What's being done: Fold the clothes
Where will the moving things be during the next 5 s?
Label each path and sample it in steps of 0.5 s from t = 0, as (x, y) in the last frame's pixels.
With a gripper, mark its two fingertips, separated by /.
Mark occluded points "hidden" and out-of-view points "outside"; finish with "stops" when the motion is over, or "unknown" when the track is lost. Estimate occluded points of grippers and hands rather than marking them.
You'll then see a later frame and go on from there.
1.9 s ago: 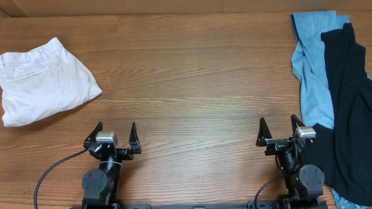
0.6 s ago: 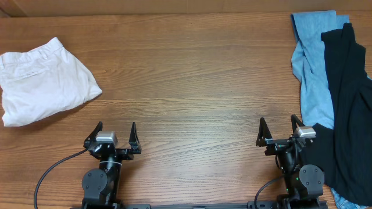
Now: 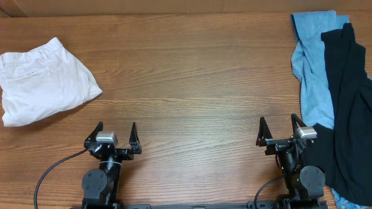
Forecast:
black T-shirt: (347, 116) (347, 116) (347, 116) (347, 116) (347, 116) (347, 116) (345, 107) (331, 89) (289, 93) (278, 95) (278, 95)
blue jeans: (335, 102) (335, 102) (335, 102) (335, 102) (335, 102) (335, 102) (335, 102) (334, 103) (327, 104) stops
robot's left gripper: (102, 123)/(133, 123) (100, 123)/(132, 124) (103, 121)/(135, 119) (110, 121)/(140, 119) (110, 121)/(140, 119) (110, 121)/(140, 119) (110, 121)/(140, 119) (110, 121)/(140, 119) (110, 121)/(140, 119) (113, 117)/(142, 116) (145, 105)/(171, 108)
robot's right gripper: (263, 119)/(292, 116) (273, 118)/(303, 120) (268, 112)/(299, 117) (285, 122)/(309, 141) (301, 134)/(320, 158) (305, 149)/(306, 151) (309, 122)/(309, 122) (246, 95)/(246, 95) (177, 92)/(178, 91) (179, 84)/(204, 80) (246, 81)/(273, 88)

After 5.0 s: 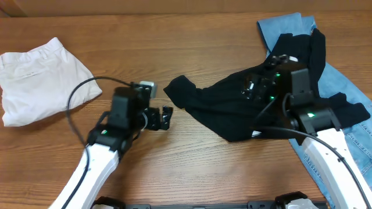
black T-shirt: (278, 95) (278, 95) (278, 93) (242, 89) (215, 87) (199, 87) (196, 87) (196, 87) (196, 87) (196, 87) (192, 91)
blue jeans: (324, 105) (324, 105) (324, 105) (322, 105) (321, 105) (321, 105) (326, 103) (349, 112) (355, 114) stops
robot's left gripper: (145, 105)/(171, 108) (177, 106)/(198, 107) (188, 93)/(188, 93) (138, 69)/(138, 69) (124, 69)/(124, 69) (103, 65)/(106, 64) (108, 69)/(115, 67) (119, 89)/(128, 85) (154, 112)/(171, 110) (168, 132)/(188, 123) (180, 134)/(180, 133)
robot's right gripper: (246, 81)/(273, 88) (251, 87)/(279, 95) (259, 93)/(288, 102) (297, 90)/(321, 106) (294, 92)/(300, 96) (286, 90)/(287, 90) (290, 86)/(292, 86) (325, 83)/(339, 97) (307, 47)/(330, 62) (289, 60)/(314, 73) (288, 63)/(313, 76)

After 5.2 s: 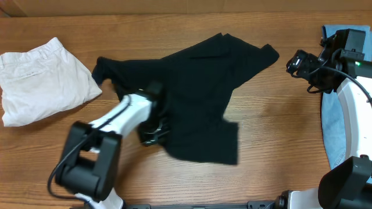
black T-shirt: (189, 93) (164, 96) (165, 96) (166, 96) (167, 95) (167, 98) (166, 101) stops
robot's left gripper: (156, 143)/(156, 143) (97, 149)/(118, 131) (127, 152)/(150, 139) (136, 168)/(153, 157) (148, 151)/(148, 151) (131, 160)/(131, 160) (129, 154)/(129, 154) stops
robot's right gripper: (287, 67)/(312, 79) (275, 71)/(299, 81) (260, 77)/(284, 85) (260, 76)/(284, 85) (260, 76)/(284, 85) (257, 79)/(280, 87) (240, 76)/(262, 79) (237, 85)/(256, 89) (240, 86)/(252, 88) (243, 85)/(257, 88) (242, 85)/(256, 88)

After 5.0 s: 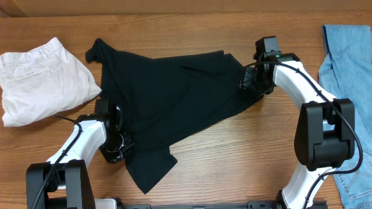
black T-shirt: (166, 102) (166, 102) (166, 102) (166, 102) (166, 102) (170, 99) (183, 90) (192, 103) (195, 109) (195, 111) (195, 113)
robot's left gripper: (129, 154)/(129, 154) (129, 154)/(129, 154) (129, 154)/(129, 154) (129, 154)/(129, 154) (129, 154)/(129, 154) (128, 154)/(128, 154) (109, 99)/(110, 99) (99, 101)/(99, 101) (99, 103)/(99, 103) (90, 93)/(91, 93) (48, 104)/(48, 104)
robot's right gripper: (242, 85)/(256, 88) (242, 86)/(254, 89) (243, 87)/(253, 89) (243, 88)/(252, 91) (246, 91)/(249, 92) (255, 90)/(255, 90) (308, 61)/(308, 61) (313, 76)/(314, 77) (312, 85)/(312, 85) (344, 67)/(344, 67) outside

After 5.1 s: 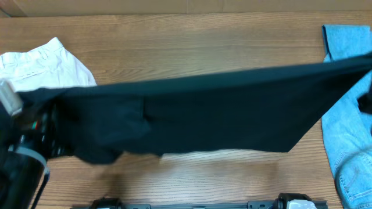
black T-shirt: (195, 113) (192, 86) (190, 68) (188, 56) (190, 63) (192, 79) (191, 89) (189, 90) (192, 83) (193, 80) (192, 80)
robot's left gripper: (53, 95)/(53, 95) (95, 26)/(95, 26) outside (116, 60)/(117, 60) (128, 110)/(128, 110) (133, 144)/(134, 144) (128, 150)/(128, 150) (125, 137)/(125, 137) (126, 111)/(126, 111) (127, 100)/(127, 100) (130, 99)/(130, 98)
robot's right gripper: outside (310, 10)/(310, 10) outside (305, 44)/(305, 45) (291, 96)/(291, 96) (292, 115)/(292, 115) (290, 131)/(291, 131) (293, 118)/(293, 119) (288, 99)/(289, 99) (285, 94)/(285, 94) (280, 90)/(282, 91)

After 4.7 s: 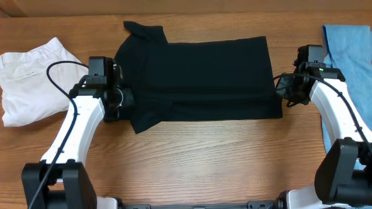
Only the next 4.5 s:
robot's left gripper: (128, 99)/(128, 98) (130, 98)/(131, 98) (130, 95)/(131, 94) (124, 100)/(136, 95) (123, 121)/(138, 116) (130, 129)/(142, 124) (148, 121)/(148, 121) (134, 70)/(148, 62) (131, 104)/(145, 96) (120, 114)/(137, 106)
robot's right gripper: (283, 93)/(284, 93) (280, 89)/(281, 90) (276, 90)/(277, 91) (270, 86)/(283, 92) (269, 91)/(283, 97) (269, 92)/(283, 98) (269, 92)/(283, 98) (269, 92)/(283, 98) (269, 95)/(284, 101) (268, 104)/(284, 111)

